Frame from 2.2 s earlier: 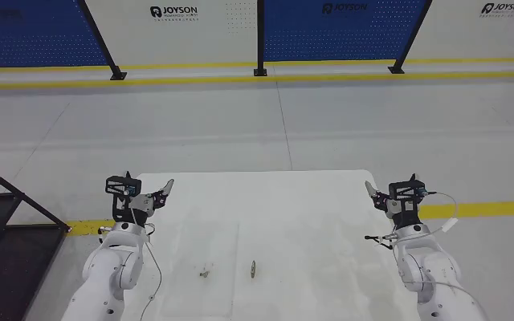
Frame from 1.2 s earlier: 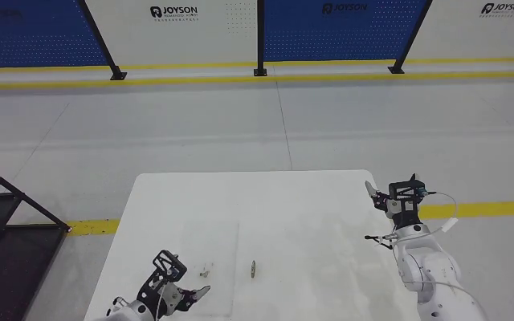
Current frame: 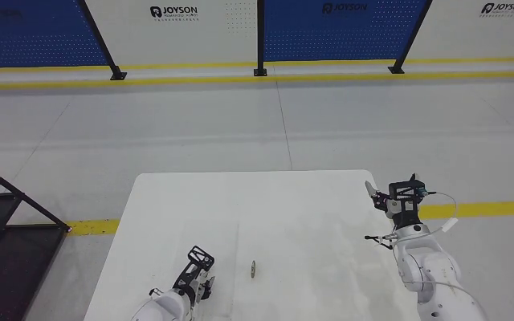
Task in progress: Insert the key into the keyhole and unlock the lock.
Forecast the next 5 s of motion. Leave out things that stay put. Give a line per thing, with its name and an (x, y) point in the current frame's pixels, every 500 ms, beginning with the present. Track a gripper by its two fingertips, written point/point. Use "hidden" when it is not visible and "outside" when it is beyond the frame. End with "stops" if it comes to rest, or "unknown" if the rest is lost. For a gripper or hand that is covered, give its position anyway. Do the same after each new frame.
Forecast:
small silver key: (205, 274) hidden hidden hidden (195, 246) (191, 251) stops
brass padlock: (253, 269) (253, 269) (253, 269) (253, 269) (253, 269) (253, 269) (253, 269) (253, 269) hidden (251, 258) (251, 259)
robot's left gripper: (198, 268)/(216, 281) (199, 267)/(213, 275) (203, 268)/(208, 271) (204, 261)/(205, 262) (194, 242)/(194, 242) (186, 248)/(187, 248) stops
robot's right gripper: (365, 185)/(417, 181) (365, 185)/(417, 181) (365, 185)/(417, 181) (365, 185)/(417, 181) (363, 187)/(414, 181) (283, 270)/(315, 230) (249, 295)/(279, 256) (239, 285)/(268, 256) (248, 272)/(257, 263) (248, 259)/(249, 258) (250, 258)/(251, 257)

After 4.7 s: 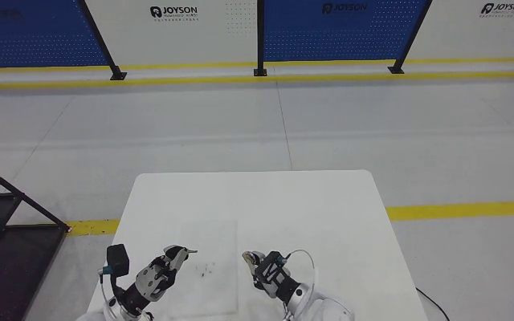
small silver key: (191, 251) (191, 251) (198, 249) (204, 247) (211, 243) (221, 240) (228, 241) (229, 242) (230, 242) (227, 239) (226, 237)
brass padlock: (251, 258) (251, 259) (252, 252) (252, 244) (253, 237) (252, 234) (250, 236) (250, 237) (249, 238) (253, 236) (257, 235)
robot's left gripper: (186, 248)/(187, 248) (186, 248)/(187, 248) (193, 243)/(193, 243) (200, 242)/(200, 242) (204, 240)/(204, 240) (216, 236)/(216, 237) (221, 237)/(221, 237) (223, 237)/(223, 237) (225, 238)/(225, 238) (219, 232)/(219, 233) (218, 232)/(218, 232)
robot's right gripper: (249, 257)/(250, 256) (250, 258)/(251, 257) (244, 243)/(245, 242) (252, 239)/(253, 238) (254, 234)/(255, 233) (252, 232)/(252, 231) (249, 235)/(250, 234) (247, 237)/(247, 236) (246, 237)/(246, 236) (252, 234)/(252, 233) (254, 234)/(254, 233)

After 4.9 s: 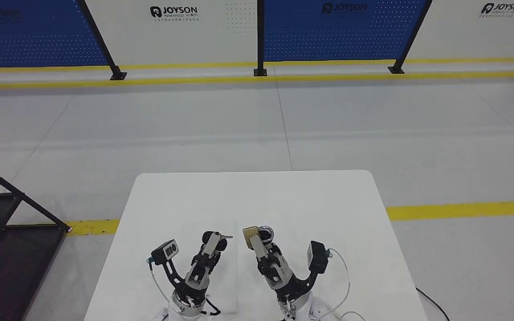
small silver key: (225, 237) (230, 237) (233, 236) (236, 235) (239, 236) (240, 236) (241, 237) (239, 239) stops
robot's left gripper: (218, 232)/(218, 232) (222, 232)/(222, 233) (229, 229)/(228, 230) (230, 231)/(230, 231) (233, 232)/(233, 232) (236, 229)/(226, 244) (230, 230)/(223, 244) (230, 233)/(227, 240) (232, 236)/(231, 239) stops
robot's right gripper: (254, 234)/(254, 233) (256, 228)/(256, 228) (254, 227)/(254, 227) (254, 229)/(254, 229) (251, 231)/(251, 230) (251, 231)/(252, 230) (251, 234)/(251, 233) (249, 233)/(249, 232) (248, 233)/(249, 233) (245, 237)/(245, 237) (242, 244)/(248, 234)

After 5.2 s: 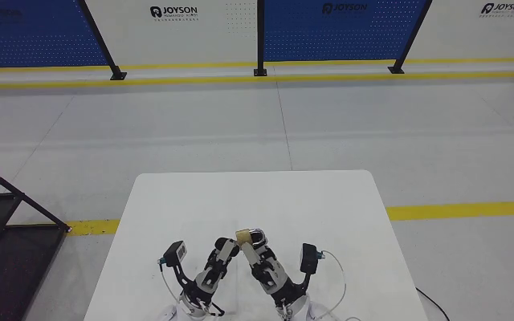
small silver key: (237, 242) (236, 244) (237, 242) (239, 242) (239, 245) (239, 246) (240, 245) (240, 244) (242, 246) (244, 250) (246, 252)
robot's left gripper: (232, 239)/(232, 239) (233, 241)/(233, 241) (232, 236)/(229, 247) (233, 239)/(232, 245) (233, 243)/(233, 244) (233, 245)/(233, 245) (234, 246)/(234, 246) (235, 243)/(236, 243) (238, 245)/(238, 245) (241, 251)/(241, 251) (241, 254)/(241, 254)
robot's right gripper: (244, 245)/(250, 235) (249, 238)/(249, 238) (252, 235)/(252, 235) (253, 235)/(254, 235) (252, 237)/(252, 236) (252, 238)/(252, 237) (251, 239)/(251, 238) (253, 235)/(253, 234) stops

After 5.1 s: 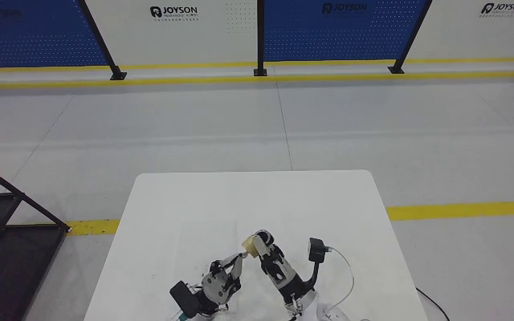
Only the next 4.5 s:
small silver key: (246, 253) (248, 253) (249, 253) (248, 254) (247, 253) (246, 251) (245, 251) (232, 262) (222, 280) hidden
brass padlock: (256, 243) (257, 243) (259, 242) (256, 243) (255, 243) (256, 241) (256, 240) (239, 251) (224, 268) (228, 268)
robot's left gripper: (241, 254)/(242, 255) (238, 251)/(240, 252) (232, 248)/(241, 267) (245, 251)/(249, 261) (247, 254)/(247, 255) (243, 252)/(244, 253) (229, 246)/(247, 265) (164, 236)/(183, 269) (151, 232)/(188, 254) (152, 232)/(190, 252)
robot's right gripper: (256, 236)/(256, 235) (256, 236)/(257, 235) (258, 234)/(259, 234) (256, 235)/(256, 235) (255, 236)/(255, 235) (255, 236)/(255, 236) (261, 231)/(261, 230) (232, 250)/(232, 250) (217, 269)/(217, 268) (203, 278)/(233, 261)

